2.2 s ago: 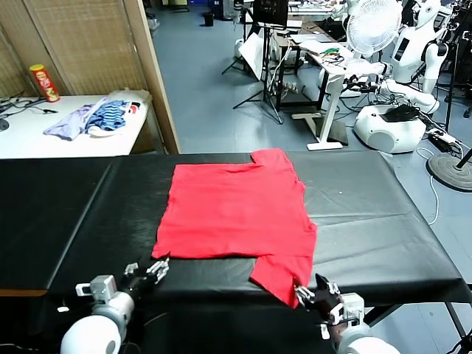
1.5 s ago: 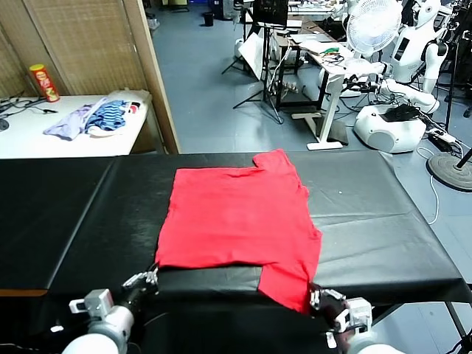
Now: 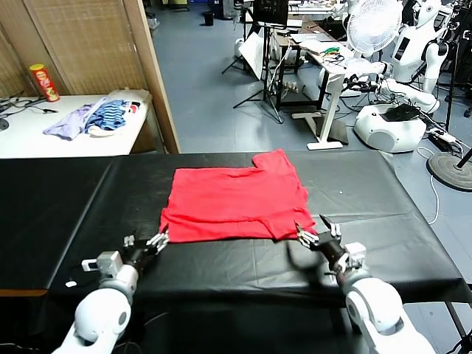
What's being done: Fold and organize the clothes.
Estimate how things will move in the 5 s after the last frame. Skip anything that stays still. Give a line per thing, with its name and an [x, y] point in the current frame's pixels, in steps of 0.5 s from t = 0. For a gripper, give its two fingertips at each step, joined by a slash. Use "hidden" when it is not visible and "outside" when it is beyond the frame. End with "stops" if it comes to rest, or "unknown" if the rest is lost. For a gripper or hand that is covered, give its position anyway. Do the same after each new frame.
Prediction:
red T-shirt with bear print: [240, 201] [240, 201] [240, 206] [238, 215] [237, 219] [235, 223] [235, 226] [236, 226] [235, 225] [232, 224] [230, 232]
robot's left gripper: [145, 231]/[171, 228] [158, 237]/[167, 236] [153, 241]/[156, 241] [145, 263]/[148, 263] [123, 254]/[154, 252] [143, 201]/[167, 197] [157, 188]/[180, 185] [166, 192]/[177, 191] [172, 190]/[173, 189] [161, 183]/[163, 183] [150, 203]/[152, 203]
robot's right gripper: [320, 226]/[297, 231] [308, 233]/[306, 233] [314, 245]/[312, 246] [327, 264]/[308, 268] [340, 216]/[311, 221] [321, 174]/[297, 177] [301, 170]/[279, 172] [291, 174]/[283, 174] [289, 170]/[287, 170] [299, 173]/[297, 173] [306, 199]/[304, 199]

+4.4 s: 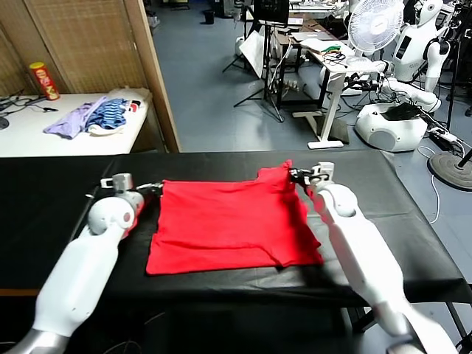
red T-shirt with bear print: [233, 223] [231, 229] [231, 238] [232, 240] [232, 240] [231, 238] [229, 235] [229, 235] [211, 235] [183, 234] [196, 234]
robot's left gripper: [163, 183]/[165, 182] [151, 199]/[153, 199] [150, 227]/[152, 227] [139, 233]/[160, 235] [151, 222]/[174, 220] [158, 222]/[160, 222] [149, 216]/[159, 215] [141, 232]/[166, 227] [155, 240]/[160, 240] [114, 226]/[117, 226] [156, 221]/[159, 222]
robot's right gripper: [296, 168]/[294, 168] [305, 193]/[303, 193] [306, 222]/[304, 222] [328, 204]/[302, 209] [313, 203]/[291, 206] [303, 205]/[301, 205] [312, 206]/[294, 208] [321, 208]/[294, 211] [322, 207]/[295, 210] [331, 208]/[302, 210] [333, 212]/[304, 214]

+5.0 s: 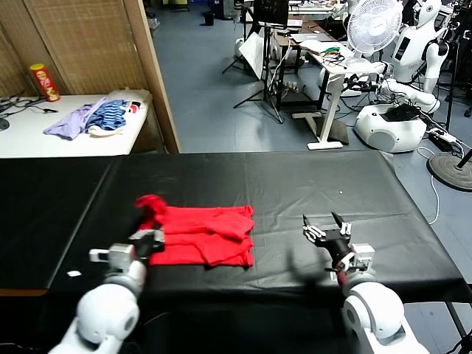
red T-shirt with bear print: [196, 234] [208, 232] [210, 233] [211, 234] [211, 234] [211, 234] [209, 233] [167, 224] [139, 217] [170, 222] [194, 228]
robot's left gripper: [156, 221]/[159, 222] [215, 217]/[218, 217] [227, 220]/[233, 220] [201, 214]/[227, 212] [165, 223]/[190, 219] [166, 234]/[185, 224] [176, 232]/[179, 230] [150, 219]/[153, 219] [102, 193]/[105, 194] [198, 213]/[201, 213] [221, 210]/[249, 217]
robot's right gripper: [333, 212]/[304, 214] [336, 216]/[307, 217] [322, 214]/[294, 216] [277, 209]/[251, 215] [257, 211]/[234, 223] [271, 200]/[245, 207] [287, 194]/[259, 199] [314, 208]/[286, 211] [315, 212]/[286, 214] [307, 217]/[279, 221] [265, 231]/[240, 235]

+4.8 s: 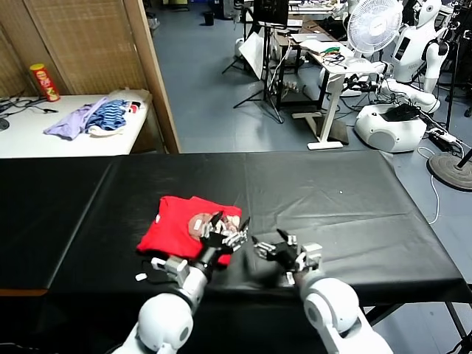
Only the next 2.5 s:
red T-shirt with bear print: [191, 229] [199, 227] [208, 224] stops
robot's left gripper: [226, 216]/[245, 220] [209, 212]/[237, 218] [195, 214]/[224, 219] [176, 224]/[205, 226] [142, 243]/[173, 245] [122, 284]/[155, 283]
robot's right gripper: [282, 226]/[256, 232] [247, 232]/[227, 235] [246, 213]/[242, 214] [284, 202]/[257, 211] [326, 241]/[294, 245] [337, 282]/[303, 284]

